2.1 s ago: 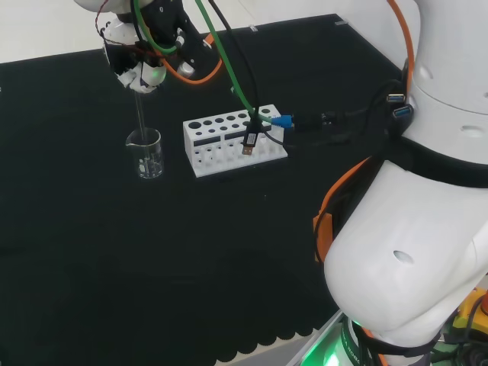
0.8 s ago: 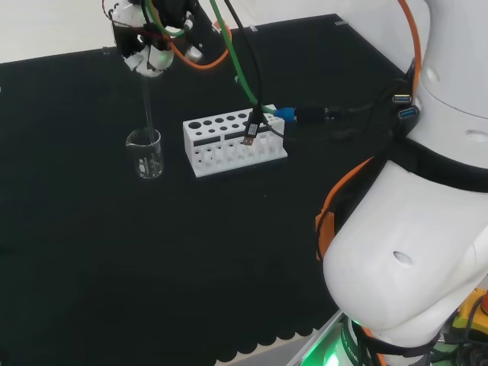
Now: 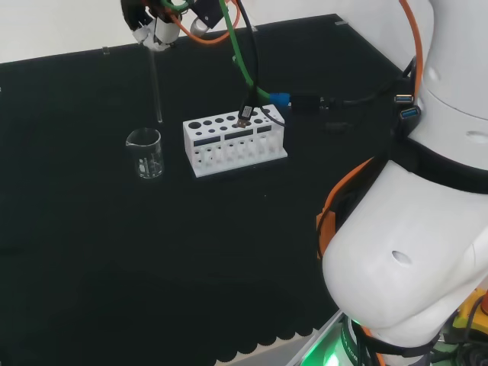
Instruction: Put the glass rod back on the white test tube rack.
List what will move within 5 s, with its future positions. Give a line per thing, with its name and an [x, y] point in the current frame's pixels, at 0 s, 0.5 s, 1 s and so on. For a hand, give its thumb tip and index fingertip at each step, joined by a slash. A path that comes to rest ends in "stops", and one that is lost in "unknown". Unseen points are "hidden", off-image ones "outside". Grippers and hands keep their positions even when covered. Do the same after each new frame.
glass rod: [155, 82] [166, 72] [177, 62] [191, 53] [206, 47] [220, 41] [235, 36] [235, 24] [252, 27] [260, 36] [257, 43]
robot hand: [159, 47]/[146, 43] [170, 37]/[157, 32] [181, 27]/[168, 22] [195, 19]/[183, 14] [211, 13]/[199, 9] [227, 7]/[215, 4] [242, 2]/[231, 0] outside outside [263, 5]/[252, 1] [264, 8]/[252, 4]

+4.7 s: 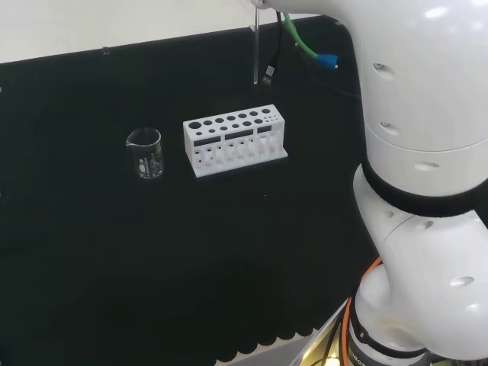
glass rod: [257, 40] [258, 45] [258, 63] [256, 63] [255, 62] [257, 62] [258, 63] [258, 65] [258, 66] [258, 66] [255, 63]
robot hand: [263, 5]/[252, 1] [264, 10]/[252, 5] [264, 27]/[252, 24] [262, 28]/[251, 24] [262, 27]/[250, 23] [263, 27]/[252, 23] [264, 28]/[253, 24] [264, 29]/[253, 26] [264, 31]/[252, 27] [263, 31]/[252, 27] [259, 29]/[248, 25]

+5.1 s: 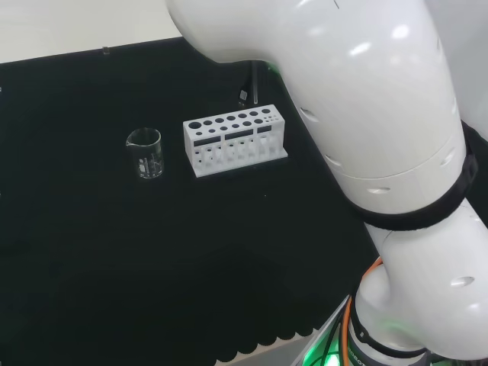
glass rod: [254, 63] [255, 69] [255, 71] [251, 72] [250, 74] [254, 75] [256, 80] [251, 91] [254, 96] [254, 99] [253, 102]
robot hand: [258, 28]/[247, 24] [259, 34]/[248, 30] [260, 35]/[248, 32] [256, 37]/[244, 34] [255, 39]/[243, 35] [259, 40]/[248, 36] [262, 46]/[250, 42] [256, 57]/[245, 53] [259, 63]/[248, 59] stops

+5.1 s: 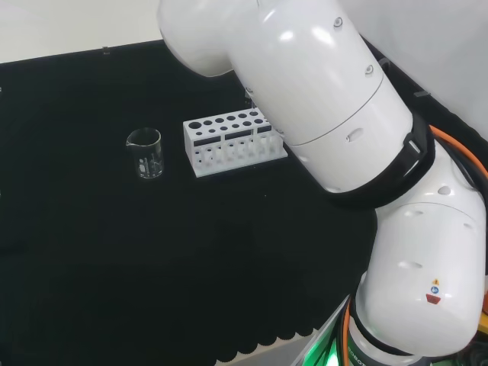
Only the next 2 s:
robot hand: [261, 65]/[246, 61] [268, 59]/[251, 56] [273, 53]/[255, 50] [274, 43]/[257, 39] [273, 39]/[255, 35]

